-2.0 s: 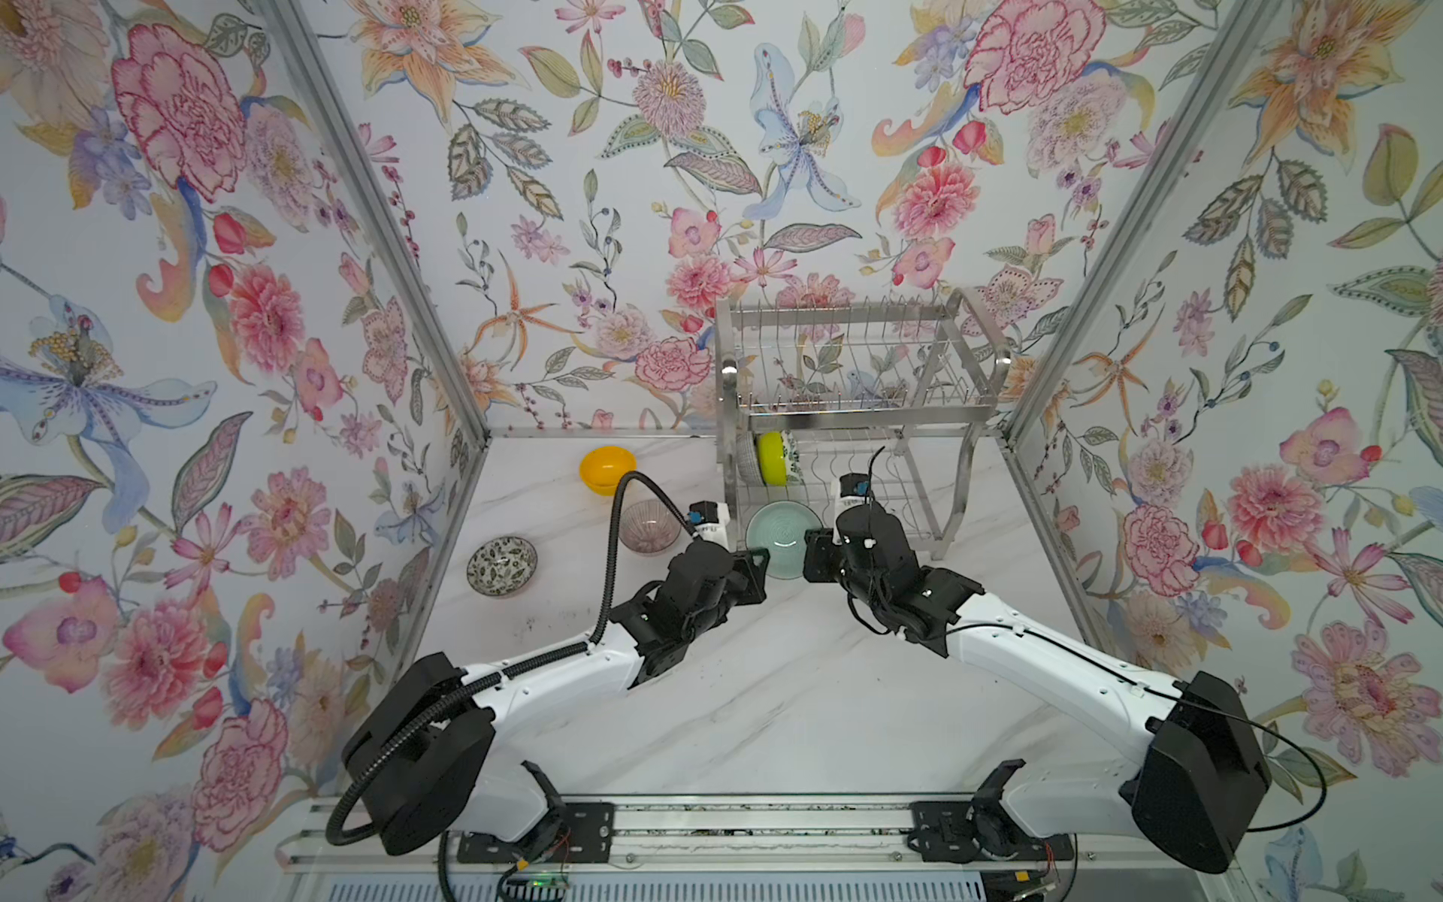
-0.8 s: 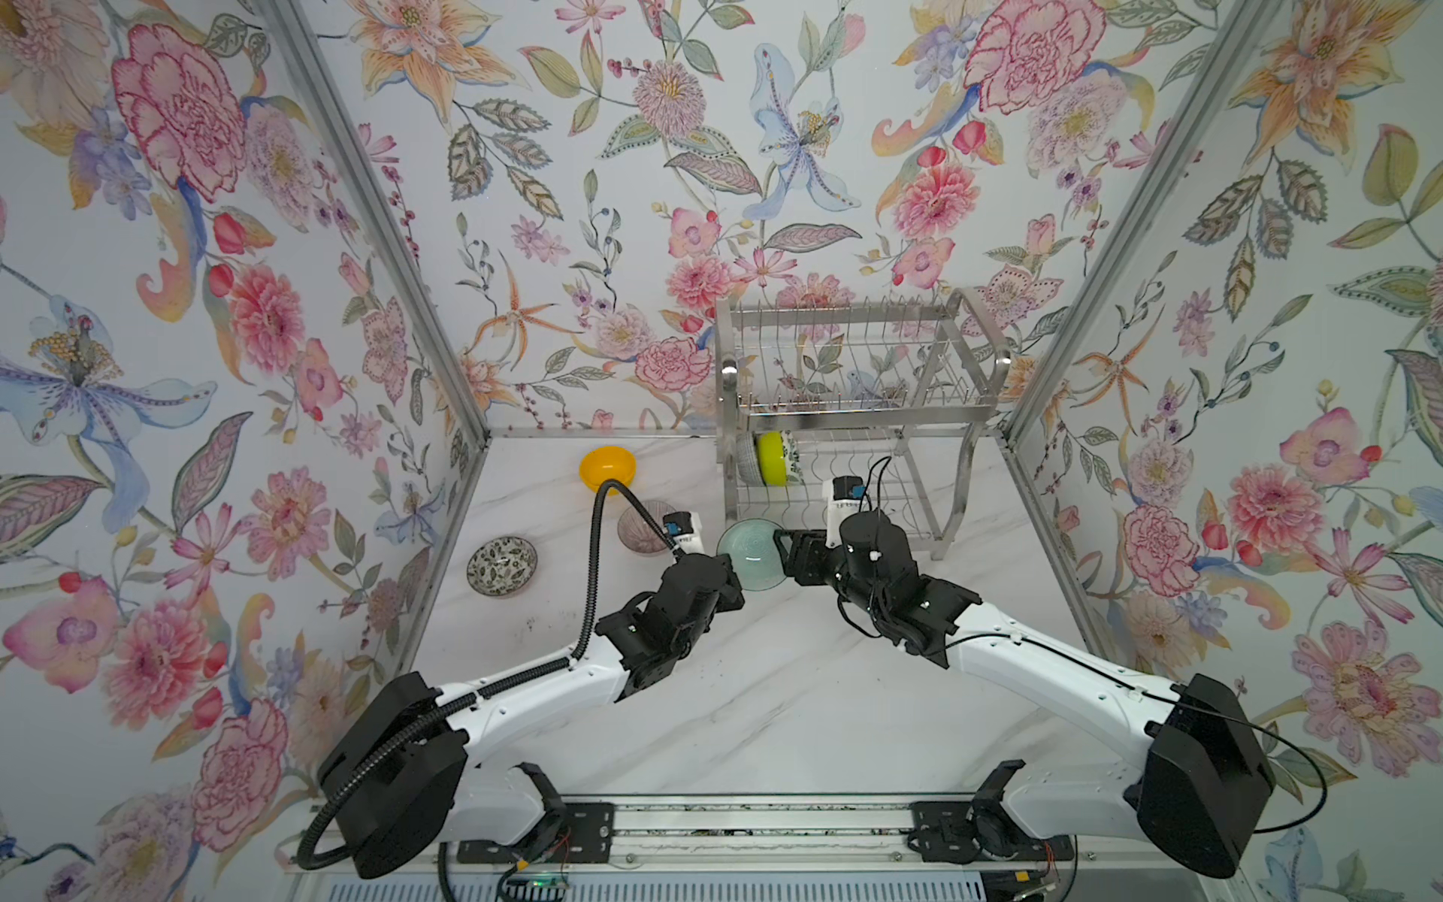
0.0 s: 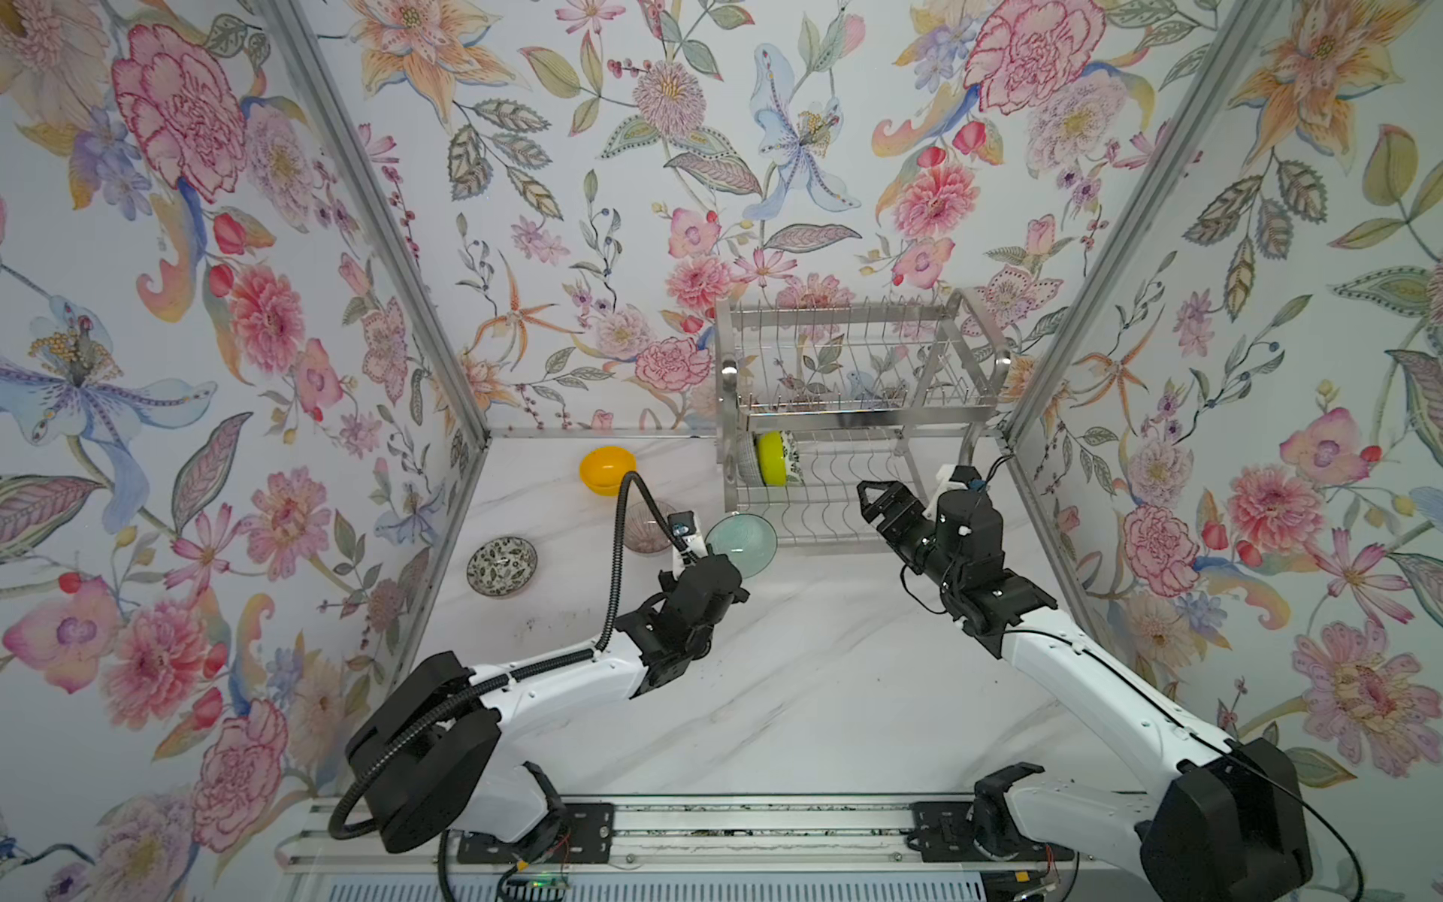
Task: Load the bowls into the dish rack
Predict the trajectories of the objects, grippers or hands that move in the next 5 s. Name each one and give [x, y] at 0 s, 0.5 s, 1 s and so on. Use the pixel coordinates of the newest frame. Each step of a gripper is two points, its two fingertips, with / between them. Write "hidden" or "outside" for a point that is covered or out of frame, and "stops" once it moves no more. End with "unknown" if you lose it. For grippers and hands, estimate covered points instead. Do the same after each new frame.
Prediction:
pale green bowl: [740, 543] [767, 543] [782, 537] [784, 534] [782, 534] [787, 532] [789, 530] [789, 530] [789, 528] [787, 528] [812, 513]
robot's left gripper: [707, 549]/[712, 548] [733, 543]/[739, 544] [747, 534]/[753, 534] [750, 534]/[755, 535] [749, 535]/[754, 535] [754, 532]/[760, 533] [759, 532]/[764, 532] [759, 532]/[764, 532] [752, 531]/[771, 531] [739, 526]/[782, 527] [736, 531]/[798, 537]
robot's right gripper: [860, 485]/[888, 517] [880, 477]/[889, 525] [861, 482]/[852, 533] [830, 481]/[815, 525] [819, 487]/[805, 522] [811, 488]/[799, 517] [802, 490]/[794, 509] [797, 501]/[795, 505] [794, 503]/[793, 506] [787, 499]/[786, 502] [808, 488]/[808, 491]

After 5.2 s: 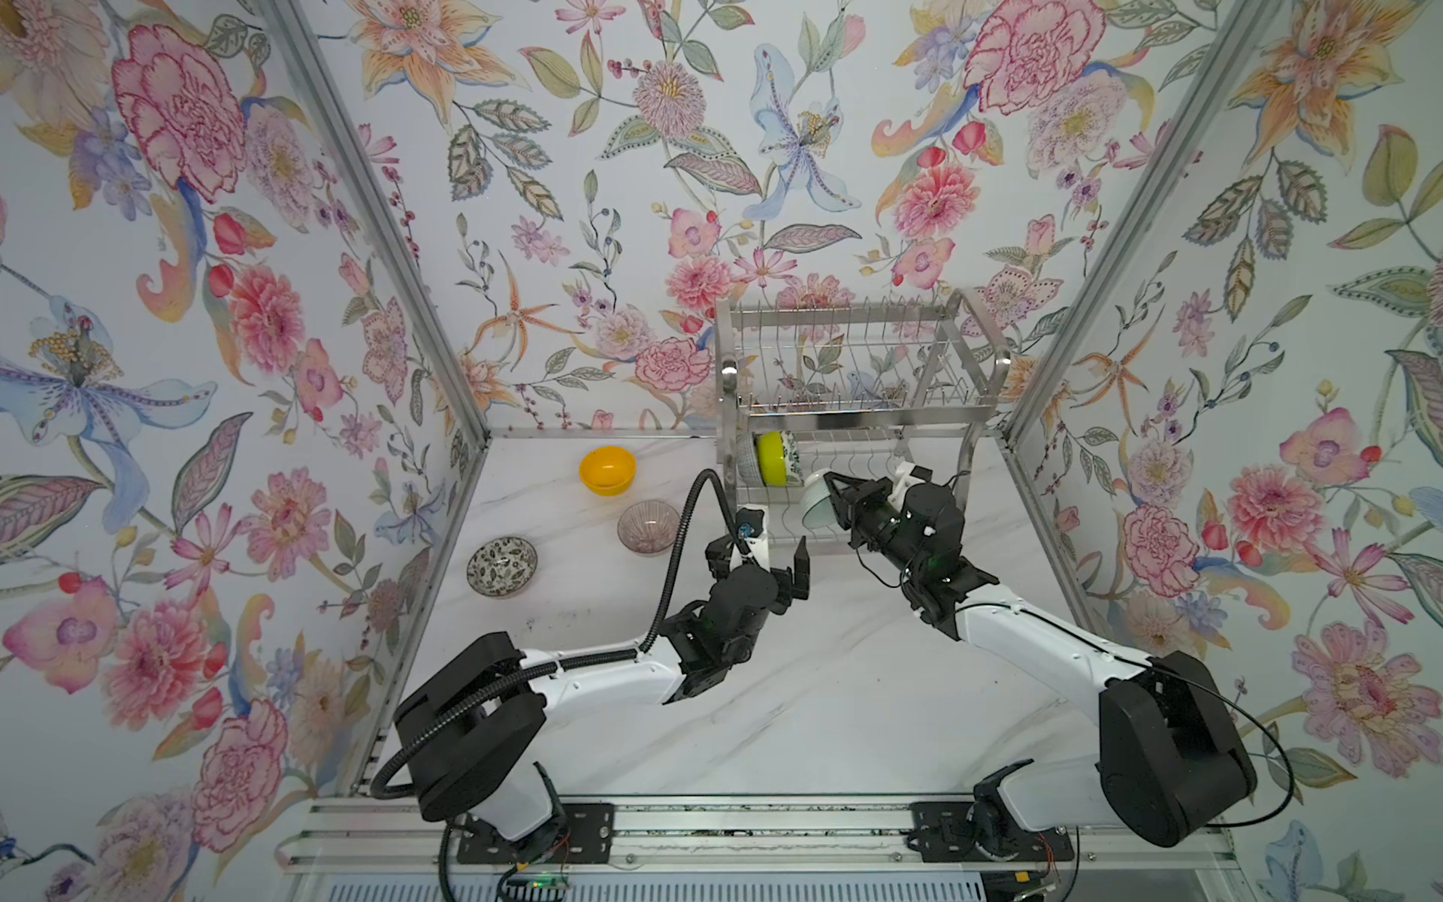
pale green bowl: [825, 505] [839, 498] [845, 492] [847, 484] [835, 466] [824, 454] [817, 450] [811, 451] stops
robot's left gripper: [742, 531]/[804, 540] [754, 517]/[813, 526] [767, 515]/[824, 517] [770, 510]/[825, 503] [768, 509]/[823, 501] [758, 501]/[812, 491] [758, 503]/[811, 493] [751, 506]/[804, 495] stops
robot's right gripper: [827, 475]/[827, 478] [836, 478]/[837, 480] [842, 486]/[843, 487] [841, 474]/[843, 475] [827, 461]/[828, 461] [816, 447]/[817, 447] [808, 439]/[809, 440] [802, 435]/[803, 435] [797, 448]/[798, 448] stops

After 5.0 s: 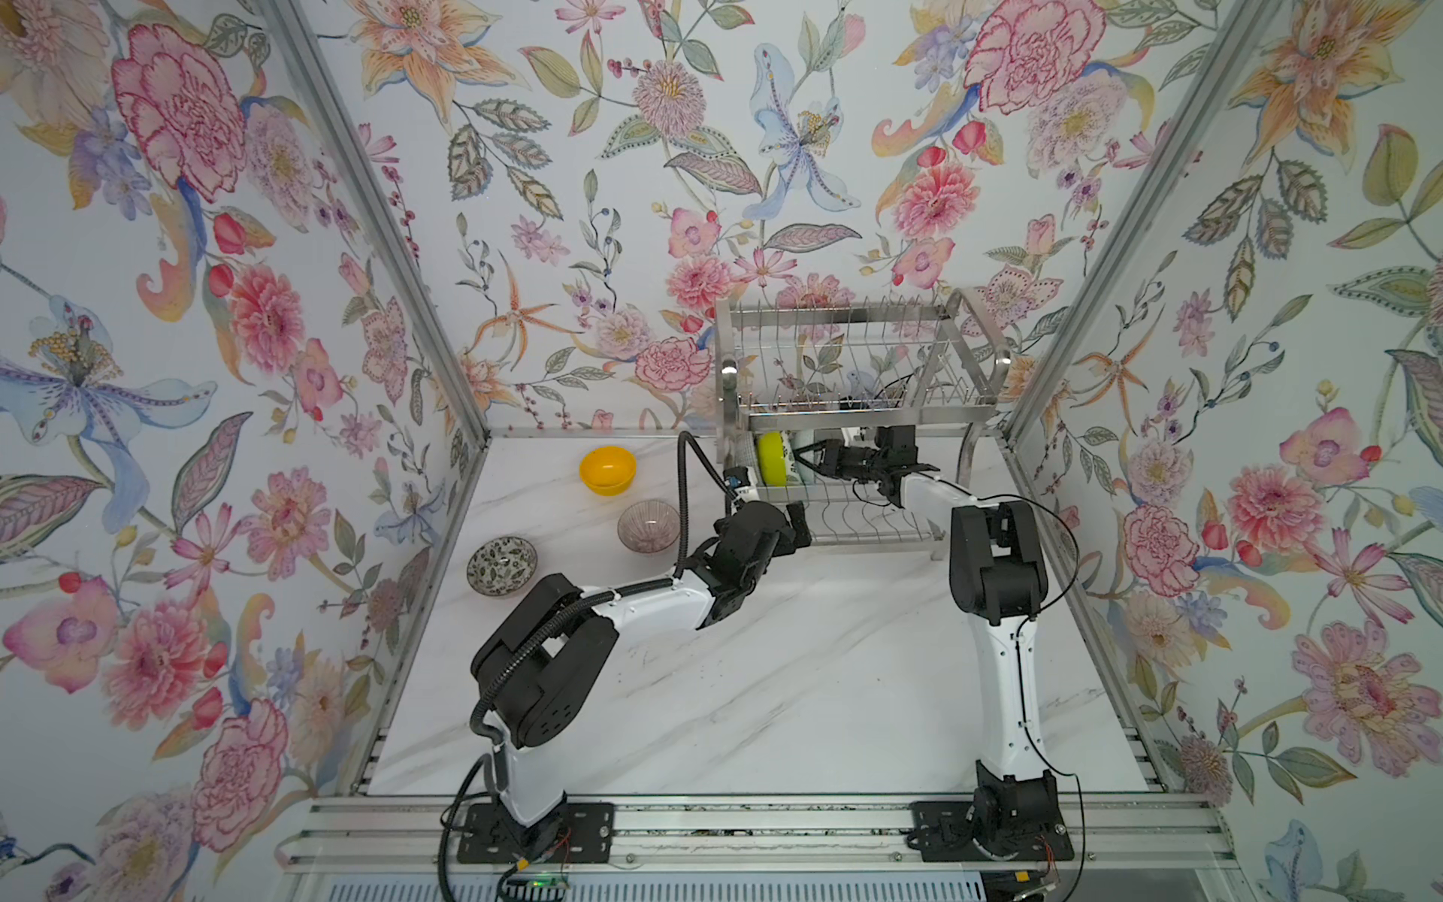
robot's left gripper: [748, 515]/[800, 504] [746, 515]/[798, 504] [745, 513]/[797, 502] [738, 519]/[791, 508] [729, 529]/[782, 517] [706, 531]/[762, 518] [675, 549]/[733, 538] [612, 552]/[665, 530] [615, 555]/[649, 531] [622, 556]/[639, 541] [629, 555]/[633, 552]
robot's right gripper: [793, 454]/[797, 455] [796, 453]/[801, 455] [799, 453]/[807, 456] [810, 455]/[825, 461] [826, 468]/[845, 476] [831, 483]/[857, 493] [814, 499]/[846, 503] [755, 543]/[797, 530] [700, 577]/[746, 545] [702, 574]/[749, 541] [713, 566]/[762, 537]

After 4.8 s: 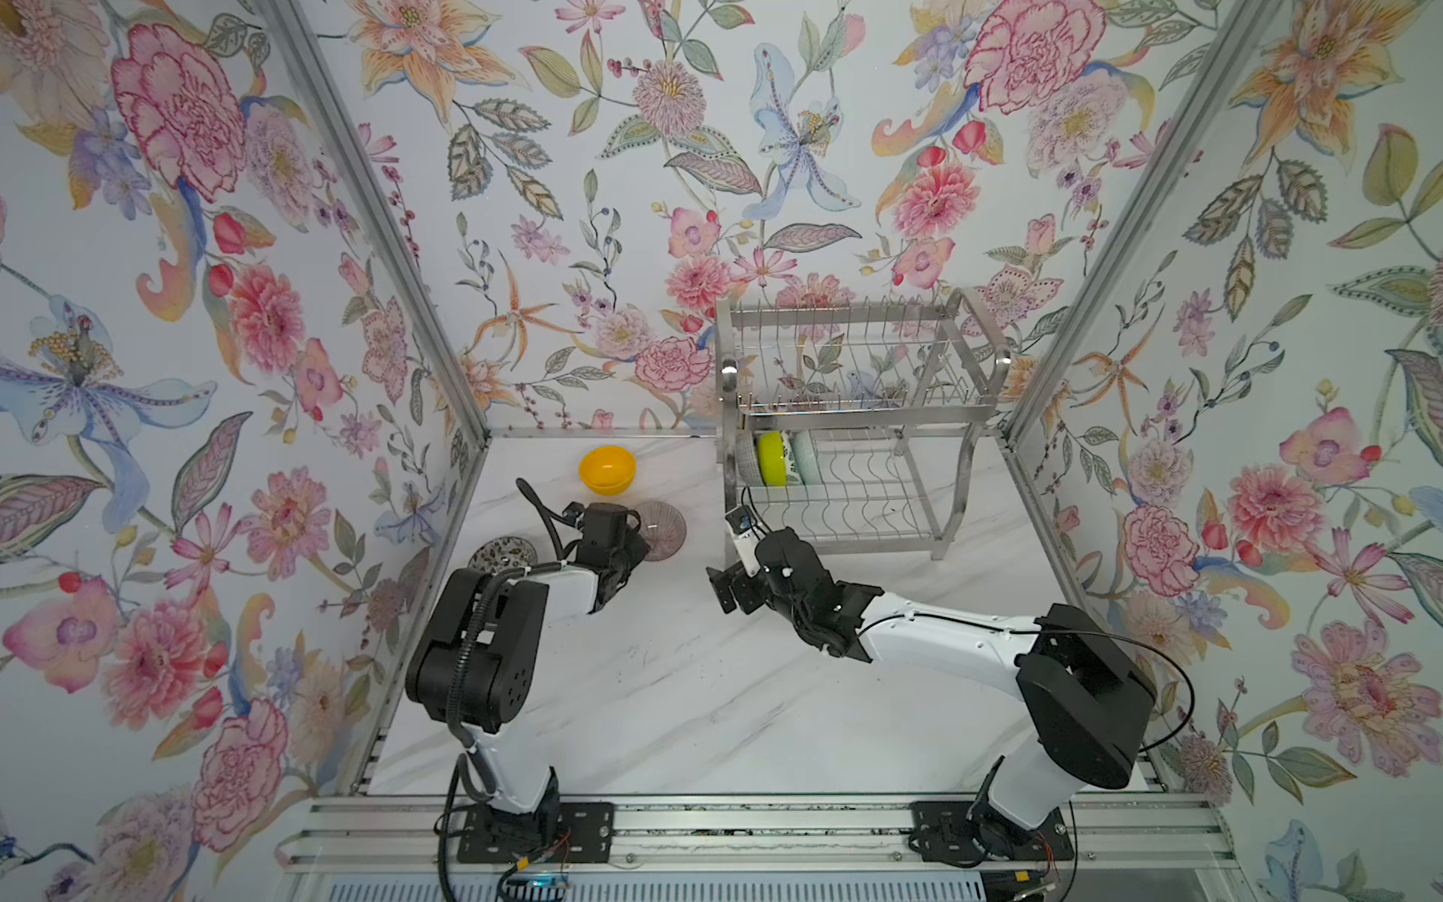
pink patterned bowl: [654, 530] [656, 549] [715, 585] [773, 606] [795, 601] [795, 598] [791, 597] [790, 595] [796, 591] [806, 569] [797, 558]
robot's left gripper: [629, 548]/[634, 542] [623, 563]/[627, 560] [684, 596]/[689, 595] [747, 603]/[752, 603] [763, 599]/[772, 599] [759, 596]/[782, 595] [735, 578]/[779, 575] [710, 594]/[761, 584] [719, 580]/[765, 568] [755, 566]/[793, 562] [761, 561]/[781, 559]
robot's right gripper: [709, 570]/[757, 539] [727, 564]/[778, 539] [804, 537]/[860, 532] [844, 552]/[899, 560] [848, 563]/[900, 577] [838, 583]/[882, 596] [811, 592]/[845, 601] [808, 608]/[821, 611] [826, 587]/[829, 587] [841, 558]/[846, 558] [825, 540]/[829, 540]

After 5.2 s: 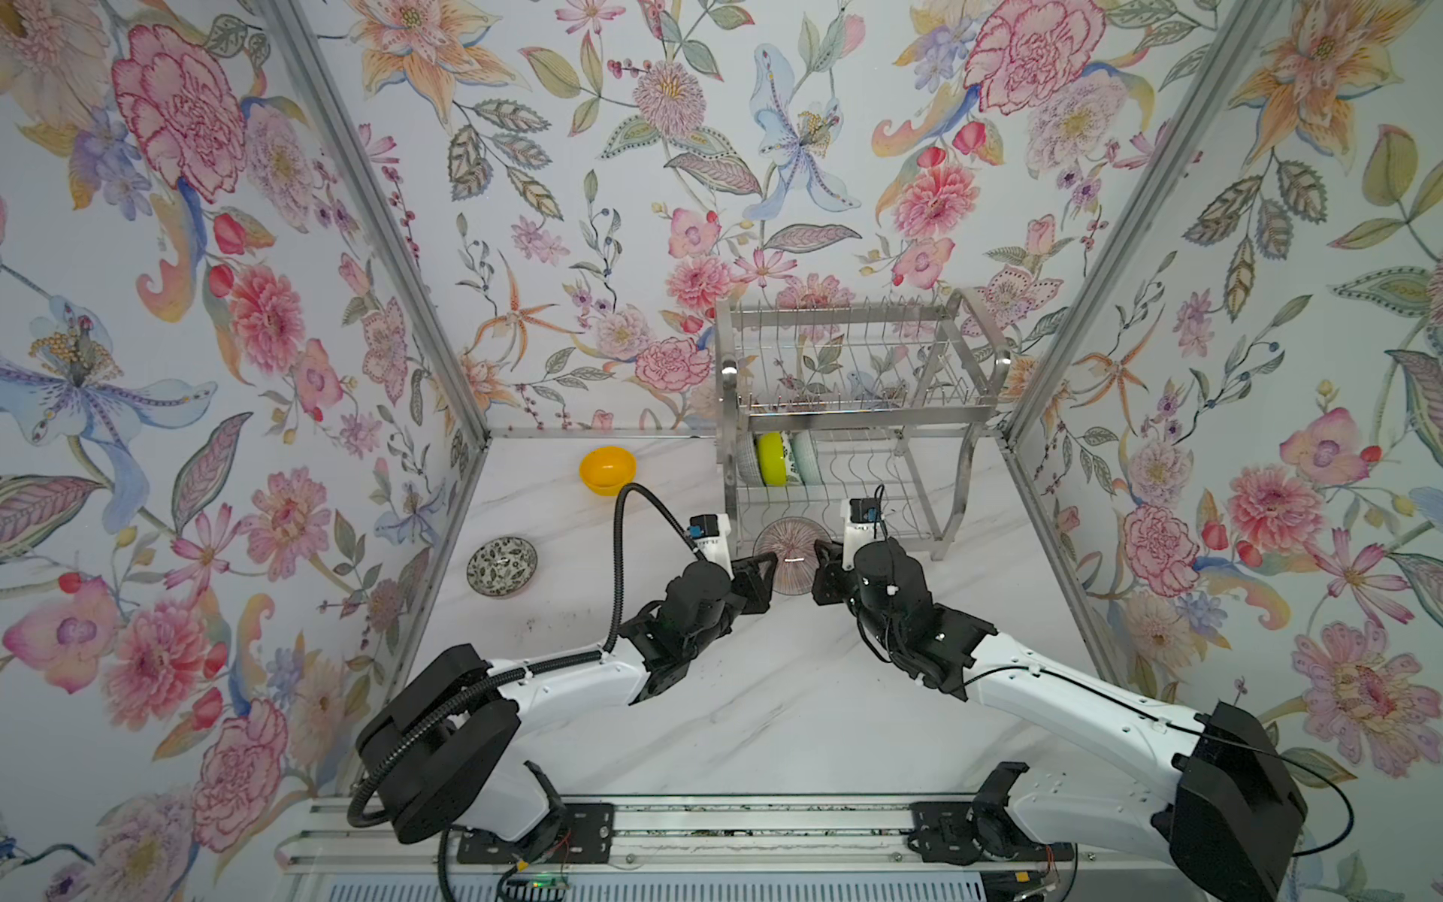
pink patterned bowl: [791, 557] [773, 564] [757, 553] [737, 546] [719, 544] [734, 548] [744, 548] [746, 548] [746, 548] [746, 548] [791, 531]
robot's left gripper: [761, 560]/[777, 559] [753, 561]/[758, 561] [728, 555]/[734, 554] [699, 546]/[705, 545] [685, 549]/[691, 547] [701, 552]/[707, 551] [713, 550]/[718, 549] [716, 550]/[722, 550] [718, 549]/[724, 549] [713, 550]/[726, 550] [704, 558]/[750, 557]
robot's right gripper: [817, 543]/[821, 543] [791, 546]/[808, 544] [772, 532]/[814, 540] [817, 496]/[845, 525] [827, 496]/[829, 546] [788, 502]/[779, 551] [774, 494]/[764, 530] [761, 494]/[753, 525] [750, 511]/[747, 526] [748, 520]/[748, 524] [773, 512]/[772, 515]

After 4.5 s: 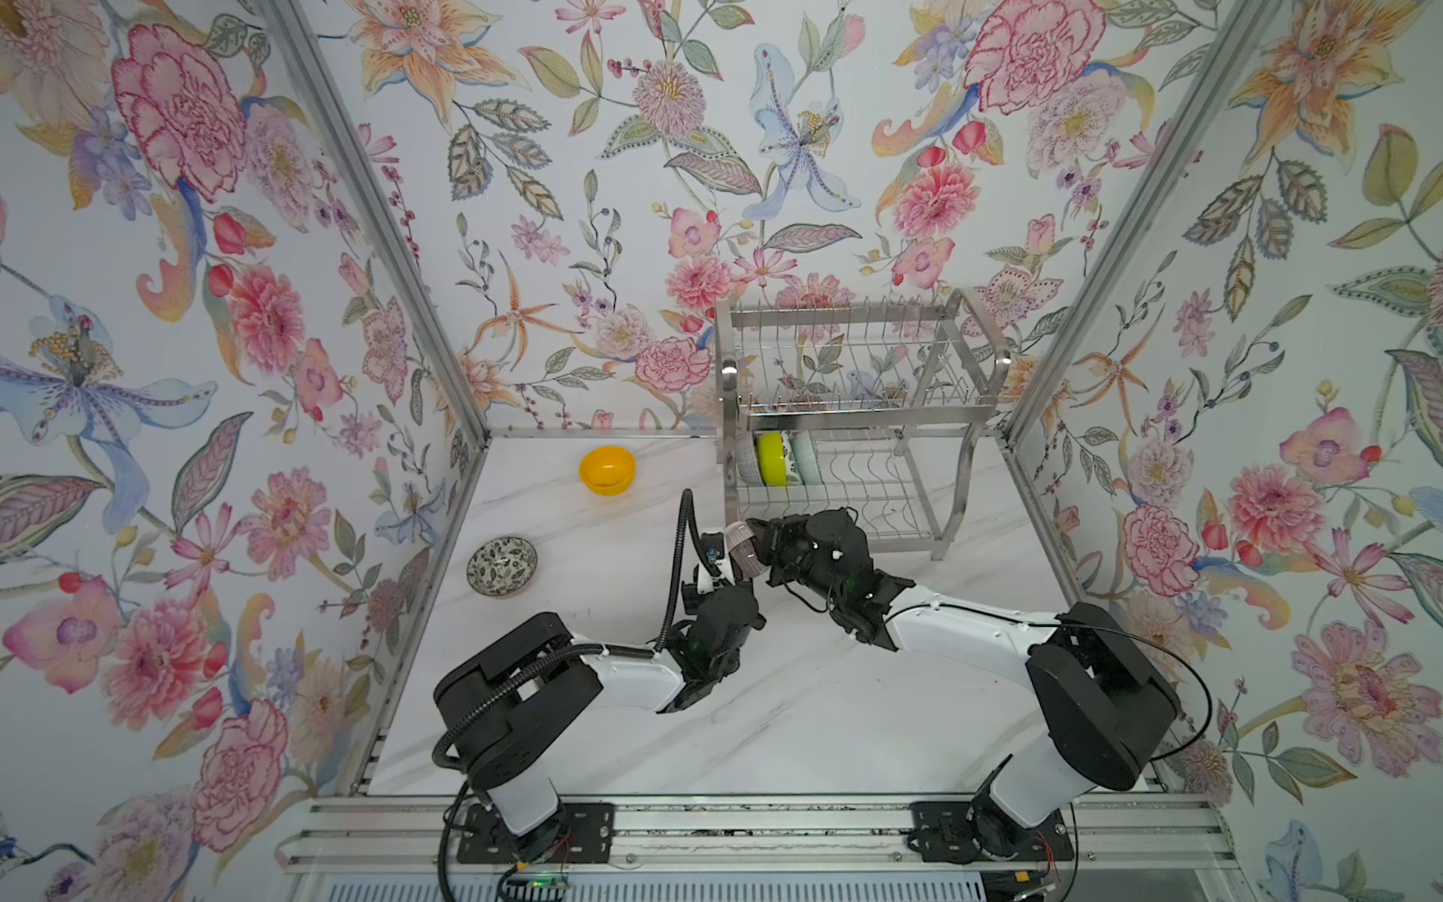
pink patterned bowl: [746, 548] [795, 530] [844, 515] [861, 496] [855, 474] [847, 459] [841, 453] [835, 453] stops
robot's left gripper: [713, 551]/[728, 550] [703, 558]/[753, 557] [725, 531]/[785, 531] [760, 526]/[817, 528] [780, 503]/[838, 505] [779, 487]/[835, 489] [770, 482]/[825, 483] [768, 481]/[823, 481] [765, 482]/[821, 483] [761, 489]/[815, 489] [757, 495]/[811, 495]
robot's right gripper: [749, 520]/[748, 524] [776, 510]/[776, 513] [847, 498]/[849, 500] [852, 492]/[854, 494] [848, 465]/[849, 465] [843, 449]/[845, 449] [835, 441]/[836, 441] [829, 440]/[830, 441] [819, 444]/[820, 445] stops

